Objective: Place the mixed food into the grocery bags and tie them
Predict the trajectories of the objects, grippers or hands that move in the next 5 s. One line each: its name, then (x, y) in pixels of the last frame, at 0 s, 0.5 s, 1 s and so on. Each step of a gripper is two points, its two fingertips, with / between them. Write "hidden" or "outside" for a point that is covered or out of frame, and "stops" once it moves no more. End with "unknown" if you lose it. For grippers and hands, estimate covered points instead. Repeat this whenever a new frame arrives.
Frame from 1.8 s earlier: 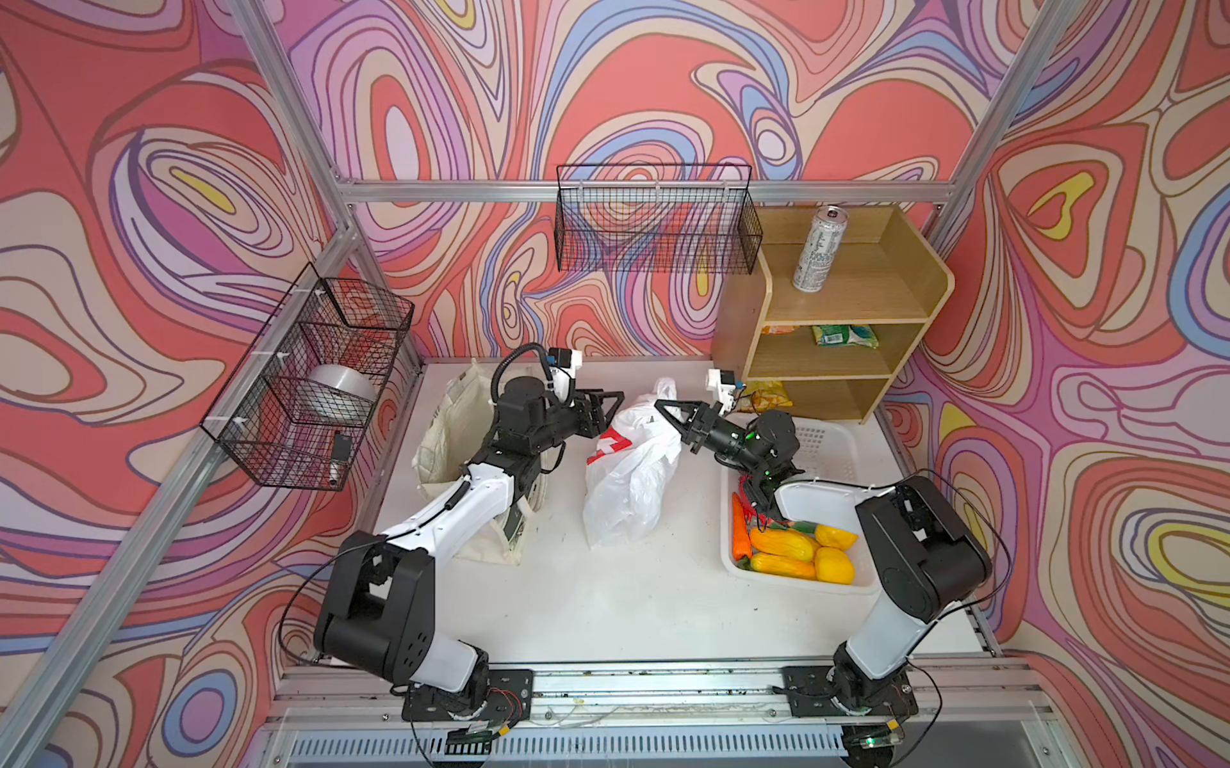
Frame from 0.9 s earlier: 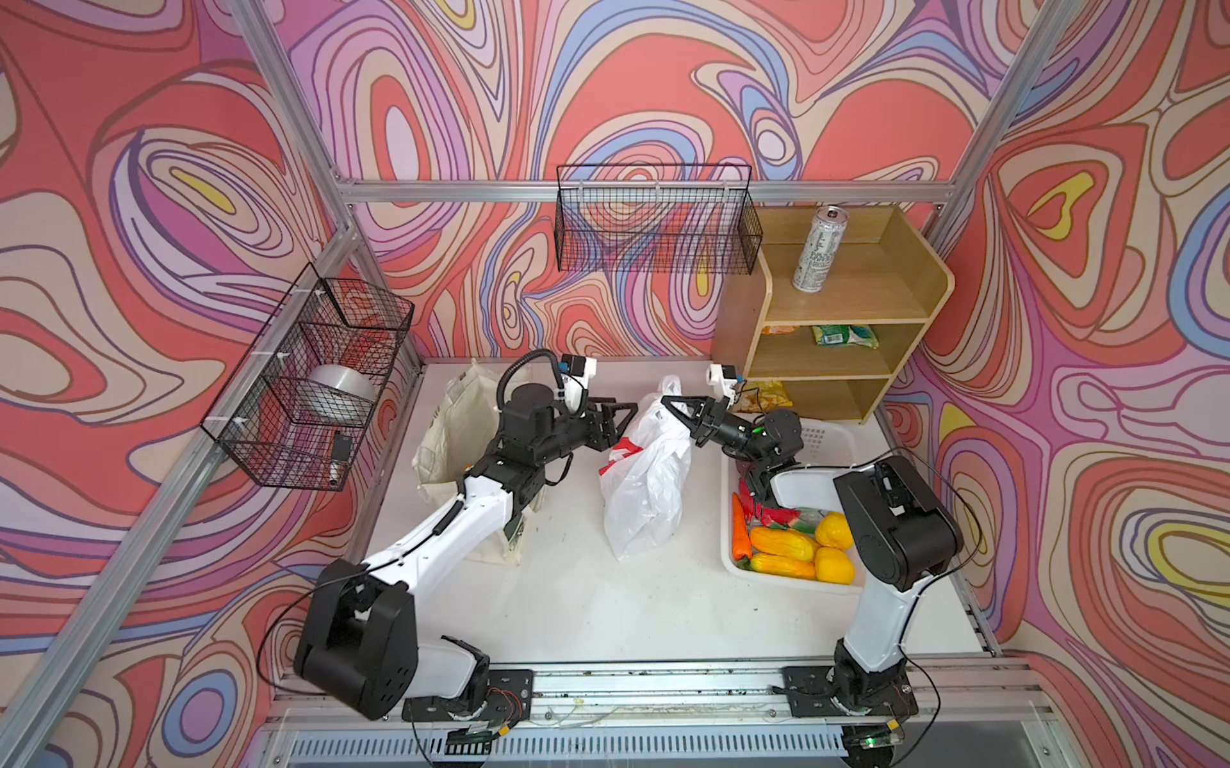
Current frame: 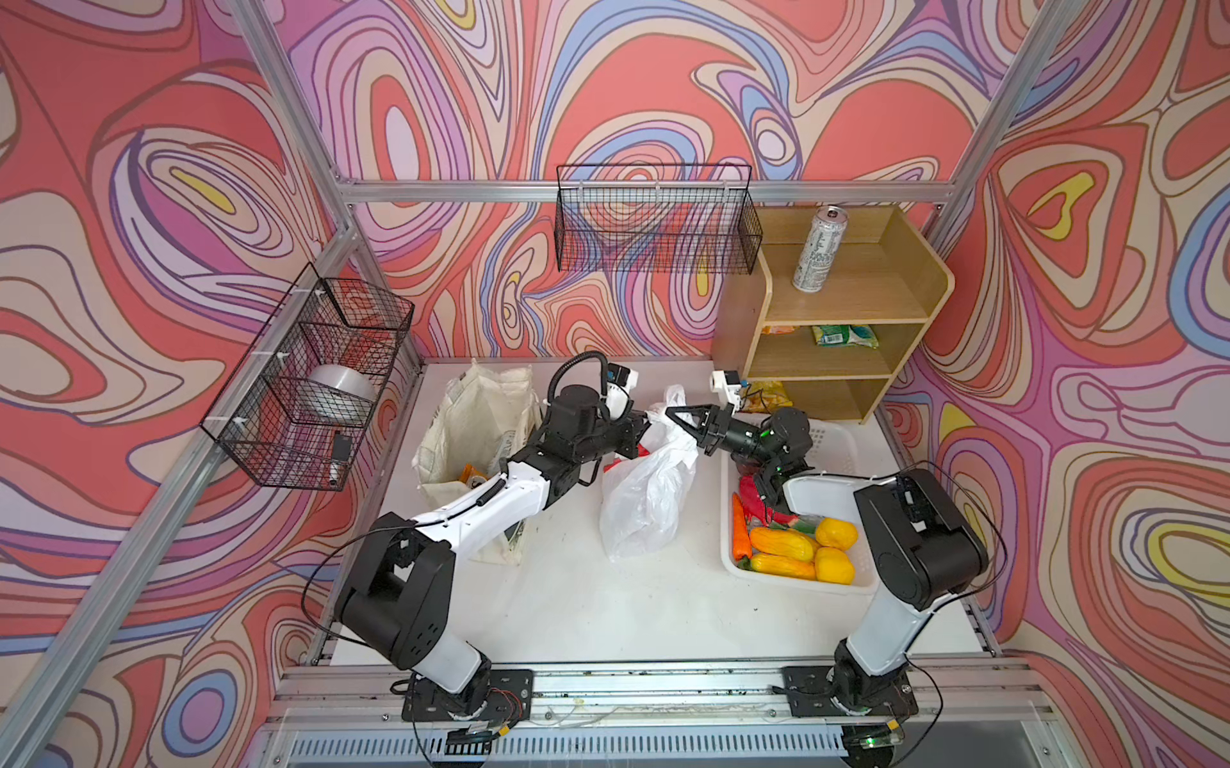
white plastic bag: (650, 484) (644, 470) (634, 468) (630, 463) (649, 464) (641, 460) (633, 457) (628, 457) (621, 465) stops
robot's left gripper: (653, 416)/(653, 416) (663, 401)/(663, 401) (654, 396)/(654, 396) (655, 396)/(655, 396) (662, 399)/(662, 399) (643, 393)/(643, 393) (649, 390)/(649, 390) (623, 393)/(631, 391) (614, 391)/(625, 391) (629, 412)/(639, 412) (632, 414)/(639, 414)
robot's right gripper: (666, 412)/(666, 412) (667, 410)/(667, 410) (665, 413)/(662, 417) (661, 419)/(660, 419) (645, 409)/(645, 409) (657, 415)/(657, 415) (631, 406)/(631, 406) (641, 414)/(641, 414) stops

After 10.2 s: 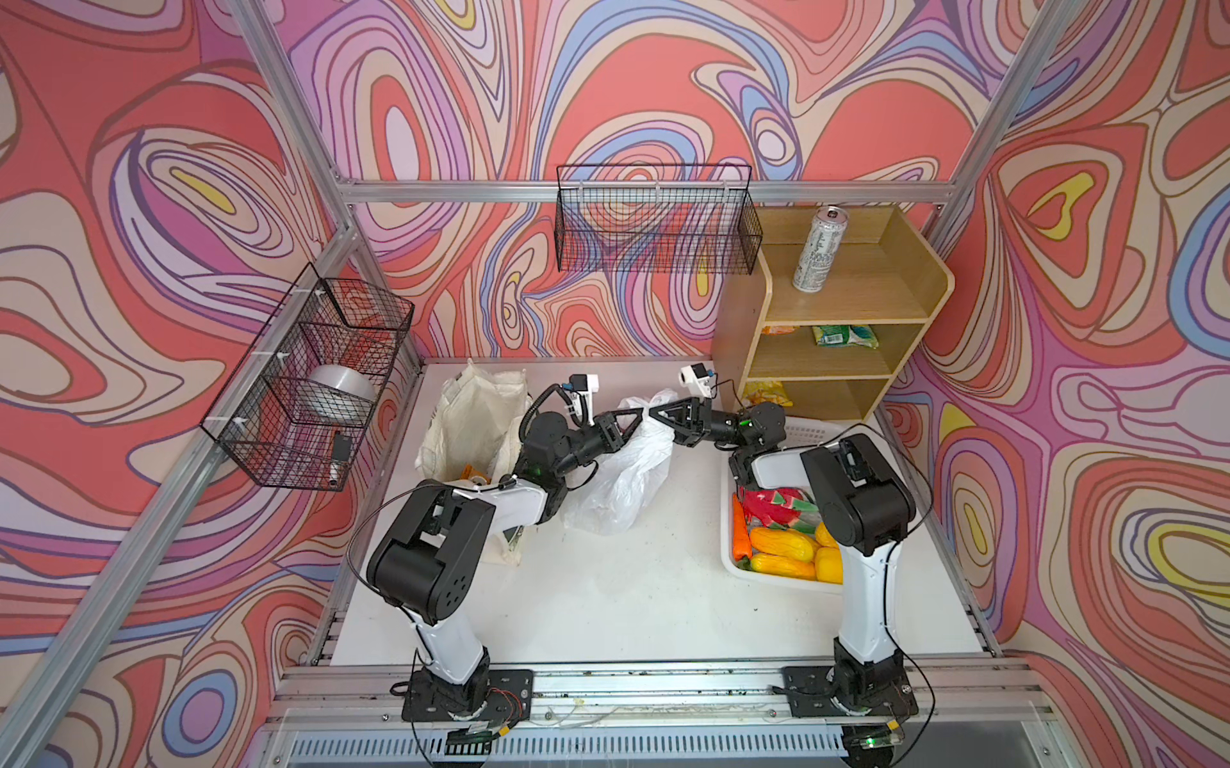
white plastic bag: (621, 468) (619, 468) (617, 467) (615, 467) (629, 464) (642, 462) (654, 459) (662, 459) stops
robot's left gripper: (645, 413)/(645, 413) (633, 403)/(633, 403) (630, 405)/(630, 405) (630, 405)/(630, 405) (629, 403)/(629, 403) (638, 398)/(638, 398) (668, 405)/(668, 405) (650, 390)/(650, 390) (633, 376)/(633, 376) (645, 423)/(655, 423) (639, 414)/(652, 412)
robot's right gripper: (650, 412)/(645, 419) (664, 428)/(660, 436) (659, 449)/(660, 454) (643, 451)/(644, 457) (644, 443)/(644, 443) (676, 420)/(676, 420) (669, 418)/(669, 418) (691, 421)/(691, 421) (713, 422)/(713, 422) (699, 420)/(700, 420) (696, 425)/(696, 425)

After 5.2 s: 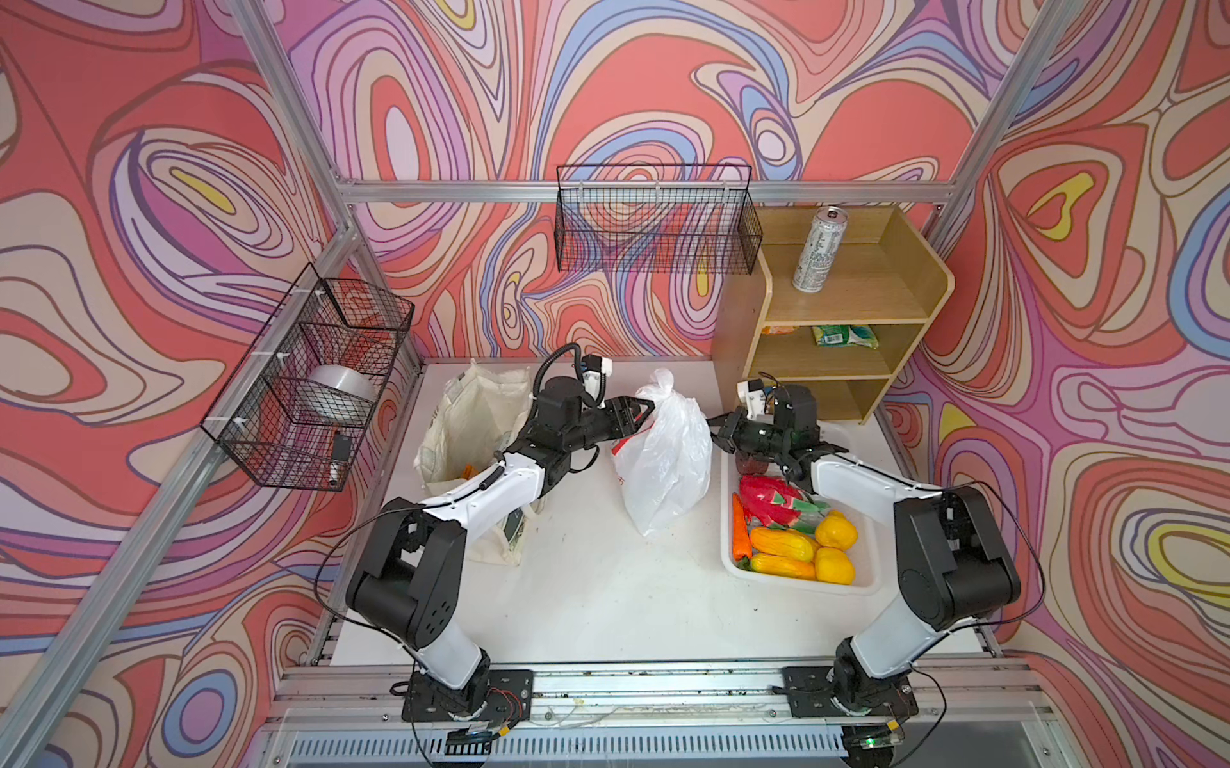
robot's left gripper: (641, 408)/(654, 405) (641, 405)/(654, 400) (633, 404)/(649, 397) (651, 386)/(651, 386) (635, 387)/(647, 381) (641, 386)/(652, 380) (646, 390)/(658, 383) (651, 388)/(664, 380) (661, 375)/(661, 375) (650, 374)/(650, 374) (631, 384)/(631, 384)
robot's right gripper: (696, 425)/(696, 425) (696, 426)/(696, 426) (696, 426)/(696, 427) (696, 427)/(696, 427) (696, 426)/(696, 427) (695, 427)/(695, 427) (695, 426)/(695, 426) (694, 427)/(694, 427) (694, 429)/(695, 429) (708, 427)/(708, 428) (727, 417)/(727, 417)

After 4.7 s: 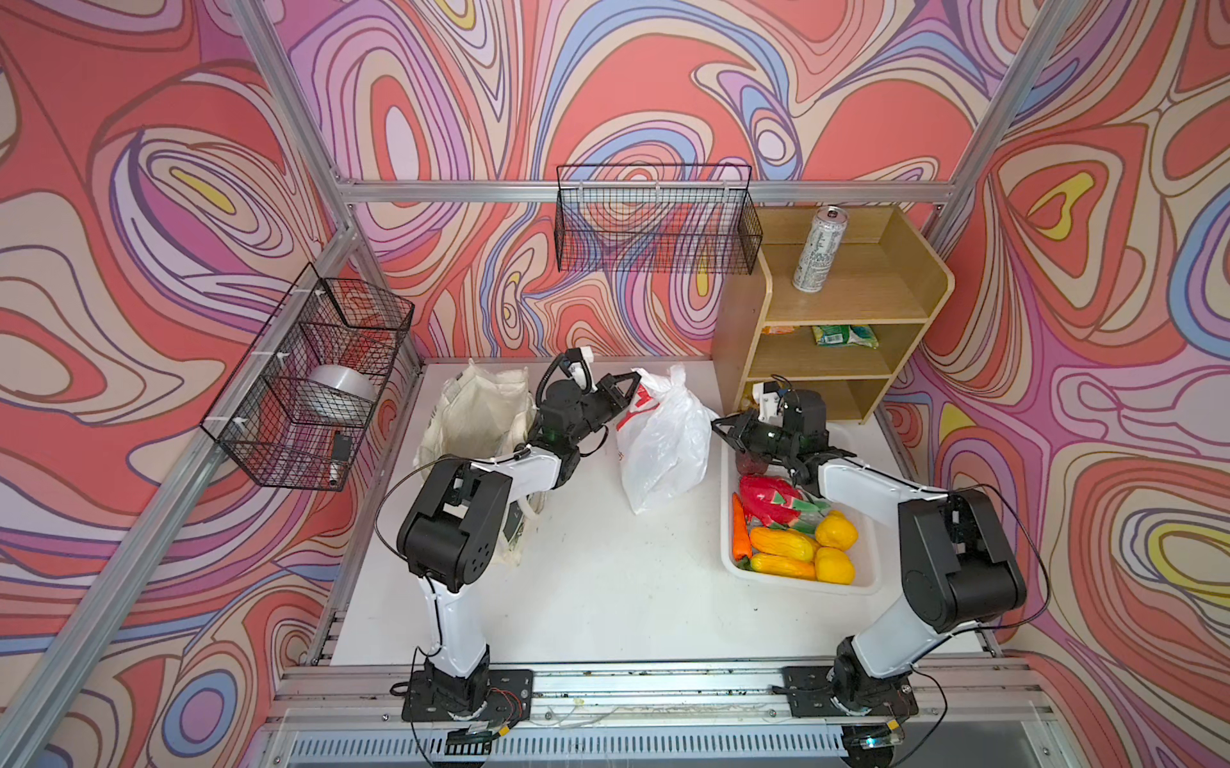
white plastic bag: (665, 440) (676, 442) (684, 434) (692, 440) (690, 436) (688, 433) (686, 430) (686, 427) (679, 416) (661, 424) (638, 445)
robot's left gripper: (638, 374)/(638, 374) (631, 383)/(631, 383) (626, 379)/(626, 379) (627, 386)/(627, 386) (560, 357)/(560, 357) (610, 357)/(620, 349) (635, 397)/(647, 385) (651, 378)/(661, 367) (657, 356)/(657, 356) (698, 363)/(698, 363) (662, 387)/(679, 386)
robot's right gripper: (712, 424)/(712, 424) (728, 415)/(728, 415) (744, 406)/(744, 406) (762, 420)/(762, 421) (808, 436)/(808, 436) (760, 410)/(760, 410) (752, 417)/(752, 417) (752, 419)/(752, 419) (750, 399)/(750, 399) (688, 371)/(688, 371) (681, 399)/(681, 399)

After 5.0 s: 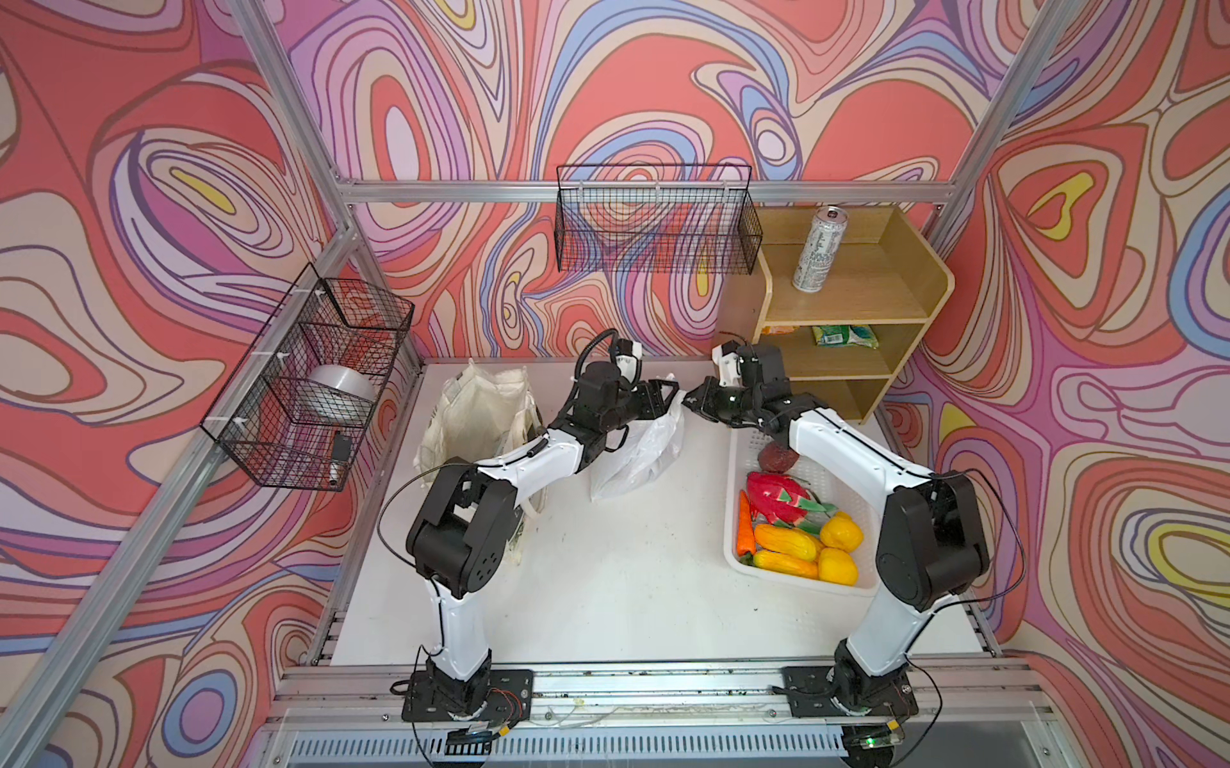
white plastic bag: (638, 445) (636, 443) (635, 442) (638, 442) (638, 443) (639, 444) (636, 422) (591, 323) (497, 300) (488, 306) (511, 323)
beige canvas tote bag: (479, 463) (479, 463) (479, 463) (479, 463) (479, 463) (479, 463) (480, 464) (486, 468) (486, 468) (506, 465) (559, 455)
robot's left gripper: (662, 387)/(679, 386) (617, 367)/(660, 372) (600, 414)/(640, 414) (633, 404)/(671, 414) (644, 410)/(681, 427) (661, 409)/(668, 412) (662, 404)/(662, 404) (588, 255)/(589, 255) (486, 240)/(486, 240) (471, 234)/(471, 234) (500, 259)/(500, 259)
robot's right gripper: (681, 399)/(681, 399) (681, 398)/(681, 398) (680, 399)/(680, 399) (674, 395)/(674, 395) (667, 400)/(667, 400) (665, 401)/(668, 402) (703, 345)/(720, 356) (714, 352)/(731, 364) (558, 410)/(581, 413) (509, 446)/(514, 446) (594, 399)/(595, 399)

